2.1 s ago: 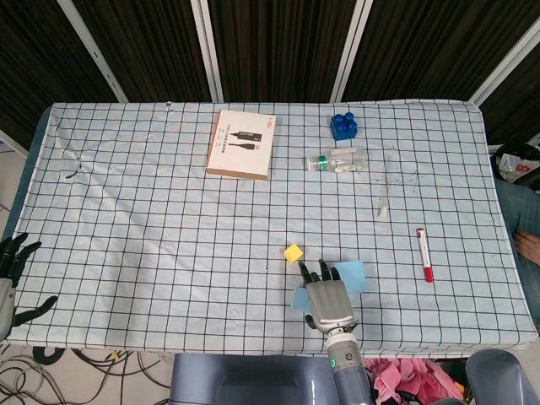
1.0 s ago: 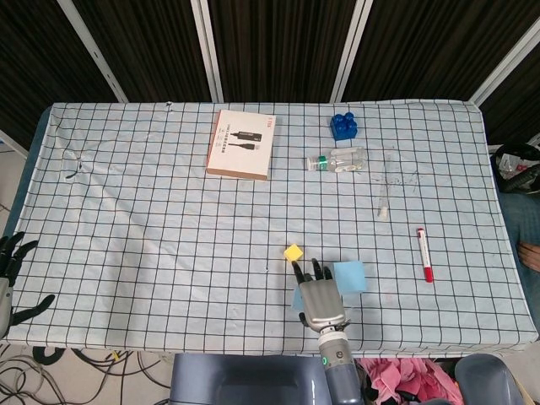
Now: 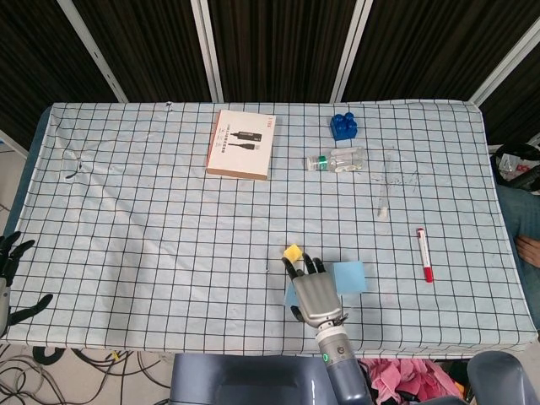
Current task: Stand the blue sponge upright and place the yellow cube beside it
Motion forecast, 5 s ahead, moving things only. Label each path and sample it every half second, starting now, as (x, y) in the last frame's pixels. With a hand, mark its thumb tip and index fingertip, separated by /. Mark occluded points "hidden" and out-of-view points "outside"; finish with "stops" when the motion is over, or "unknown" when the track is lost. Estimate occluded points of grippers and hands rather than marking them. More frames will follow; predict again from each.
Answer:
small blue sponge block: (296, 295) (301, 282) (301, 279) (306, 279) (312, 279) (318, 279) (321, 280) stops
right robot hand: (293, 306)/(283, 258) (298, 294)/(281, 247) (299, 290)/(279, 246) (305, 290)/(284, 248) (311, 291)/(291, 249) (317, 291)/(297, 250) (320, 290)/(301, 249) (321, 290)/(303, 250) (322, 289)/(305, 251) (323, 289)/(305, 252) (322, 291)/(302, 254)
human hand: (519, 236)/(516, 242) (519, 231)/(515, 237) (518, 232)/(514, 238) (520, 237)/(515, 243) (521, 239)/(516, 245) (520, 239)/(516, 244) (520, 235)/(515, 240) (519, 231)/(515, 237) (518, 233)/(514, 238) (520, 238)/(516, 243) (523, 247)/(518, 251)

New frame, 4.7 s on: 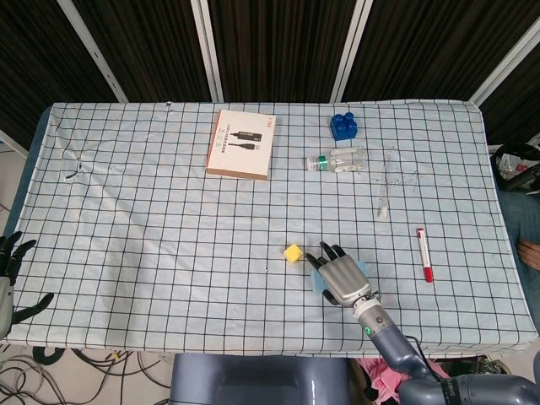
right robot hand: (324, 290)/(305, 254) (320, 291)/(300, 254) (311, 283)/(296, 238) (294, 267)/(289, 217) (287, 263)/(286, 212) (288, 262)/(290, 213) (287, 260)/(291, 213) (287, 260)/(292, 213) (287, 259)/(291, 214) (286, 258)/(286, 215) (285, 266)/(278, 223)
human hand: (521, 240)/(517, 246) (525, 252)/(518, 255) (532, 247)/(518, 256) (534, 237)/(517, 248) (533, 234)/(515, 243) stops

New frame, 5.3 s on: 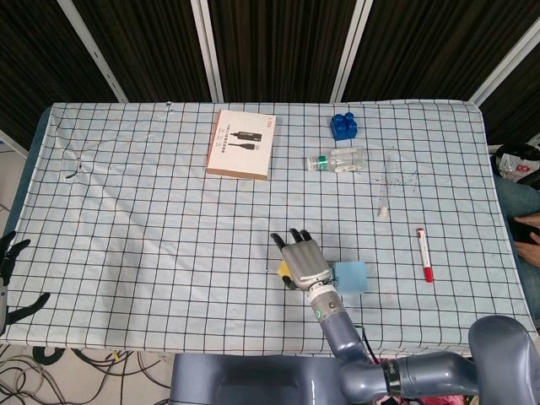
yellow cube: (286, 269) (293, 279) (297, 282) (299, 283) (301, 283) (303, 283) stops
right robot hand: (283, 277)/(272, 234) (291, 286)/(275, 246) (296, 288)/(277, 251) (299, 288)/(277, 255) (301, 290)/(279, 258) (304, 291)/(281, 259) (305, 291)/(282, 259) (304, 293)/(282, 261) (300, 298)/(275, 267) (300, 305)/(273, 275) (301, 307)/(274, 278)

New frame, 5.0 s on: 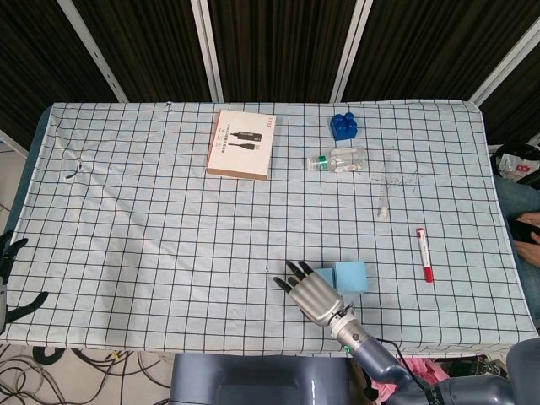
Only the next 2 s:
right robot hand: (301, 307)/(274, 278) (304, 305)/(276, 276) (304, 305)/(277, 276) (315, 292)/(291, 259) (347, 261)/(327, 215)

